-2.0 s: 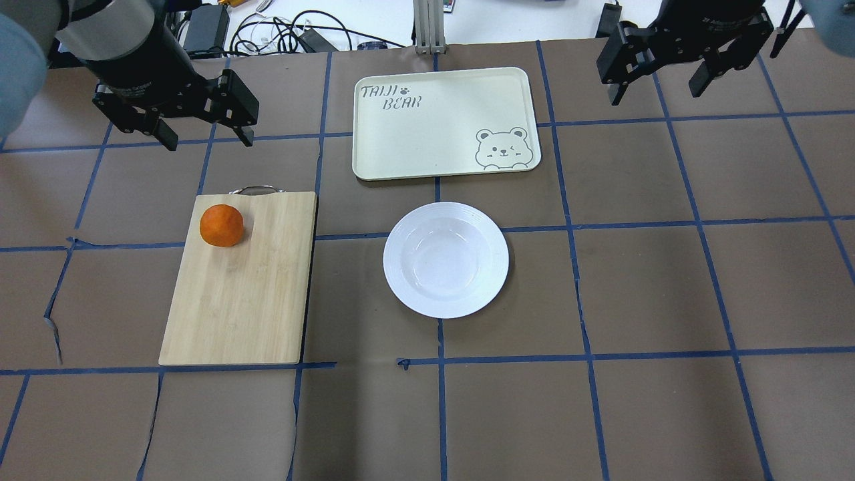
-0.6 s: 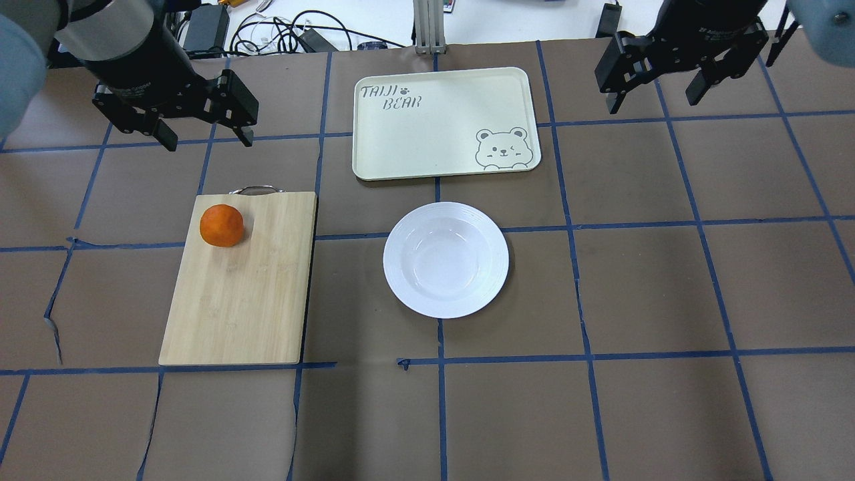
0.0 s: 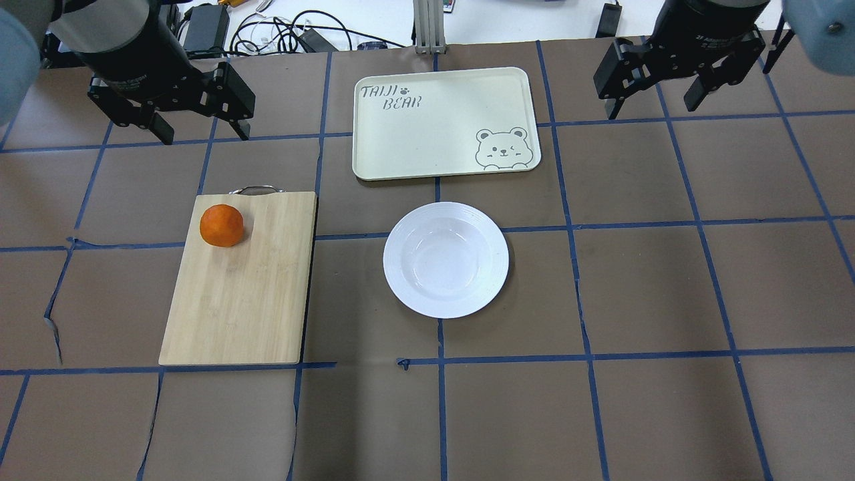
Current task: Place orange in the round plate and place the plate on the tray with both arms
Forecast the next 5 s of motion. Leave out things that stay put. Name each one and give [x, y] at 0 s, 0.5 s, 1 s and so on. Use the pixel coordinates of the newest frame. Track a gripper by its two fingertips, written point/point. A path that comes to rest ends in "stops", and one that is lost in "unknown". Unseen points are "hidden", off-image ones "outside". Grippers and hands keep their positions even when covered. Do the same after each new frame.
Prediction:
orange: [222, 226] [222, 226] [222, 226] [222, 226] [222, 226] [228, 220] [289, 207] [400, 225] [448, 259] [458, 260] [462, 258]
robot's left gripper: [173, 141]/[243, 136] [191, 150]/[254, 144] [187, 174]/[242, 171] [194, 212]/[243, 213] [201, 222]/[248, 224] [211, 219]/[247, 220] [270, 203]/[307, 196] [391, 231]/[428, 218] [430, 262]/[467, 249] [422, 250]/[468, 235] [371, 198]/[424, 185]
robot's right gripper: [612, 113]/[684, 106] [612, 111]/[685, 105] [612, 111]/[685, 105] [612, 111]/[685, 105] [612, 111]/[685, 106] [612, 111]/[685, 106] [612, 111]/[685, 106] [612, 111]/[685, 106] [612, 112]/[685, 106] [613, 111]/[686, 105] [600, 117]/[669, 115]

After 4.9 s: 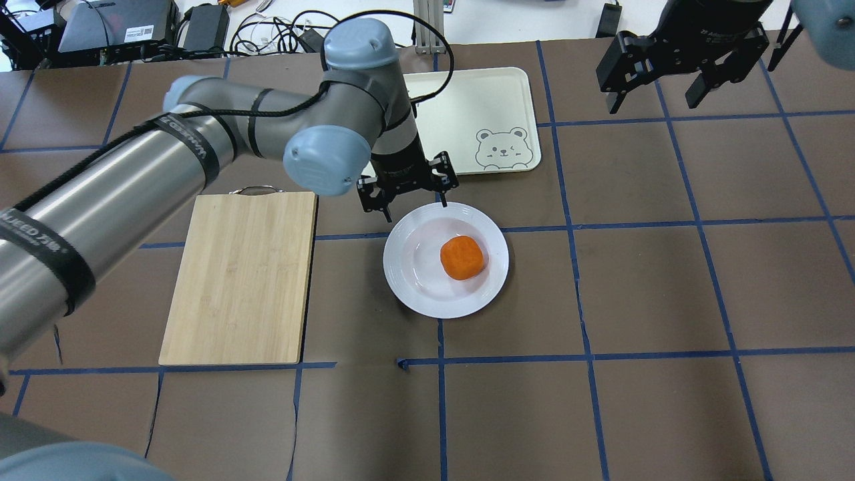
orange: [462, 258] [460, 258] [460, 258] [460, 258] [460, 258] [451, 260] [437, 263] [434, 259] [434, 251] [416, 241] [421, 202]
white round plate: [446, 259] [446, 259] [446, 259] [446, 259] [446, 259] [446, 259] [446, 259] [438, 257] [434, 253] [439, 243] [445, 211]
robot's left gripper: [392, 215]/[441, 200] [304, 152]/[364, 142] [260, 141]/[328, 134] [250, 158]/[318, 151] [224, 163]/[296, 156] [206, 153]/[278, 145] stops
robot's right gripper: [611, 109]/[683, 105] [569, 162]/[629, 164] [525, 211]/[573, 216] [498, 239]/[542, 246] [485, 245]/[528, 253] [480, 253]/[522, 262] [462, 257]/[504, 271] [461, 254]/[493, 265] [470, 253]/[480, 257] [475, 243]/[477, 244] [480, 215]/[482, 216]

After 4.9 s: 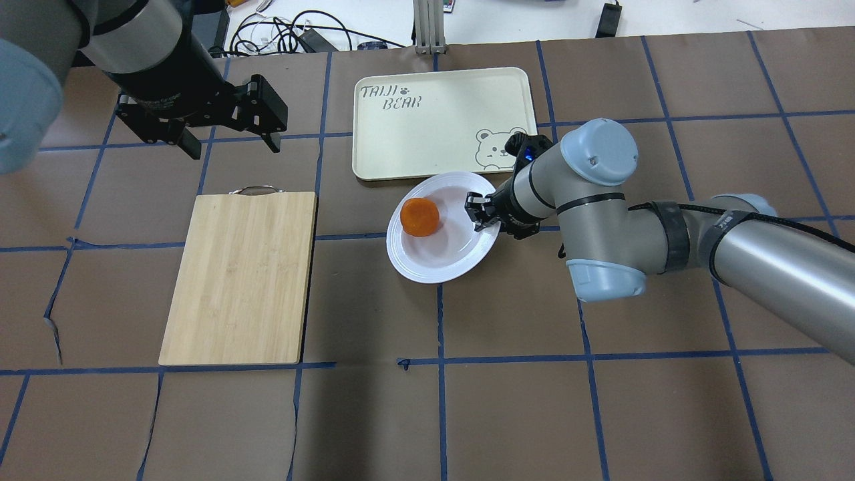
orange: [419, 216] [424, 166] [425, 141] [426, 119] [425, 112] [424, 113] [436, 100] [448, 95] stops
white round plate: [444, 227] [449, 172] [450, 142] [449, 117] stops
robot's right gripper: [478, 226]/[481, 227] [484, 179]/[486, 181] [486, 106]/[488, 107] [482, 101]/[484, 102] [480, 116]/[482, 117] [477, 109]/[486, 115] [486, 94]/[521, 115] [523, 85]/[568, 102] [550, 82]/[609, 90] [576, 109]/[646, 105] [587, 116]/[658, 103]

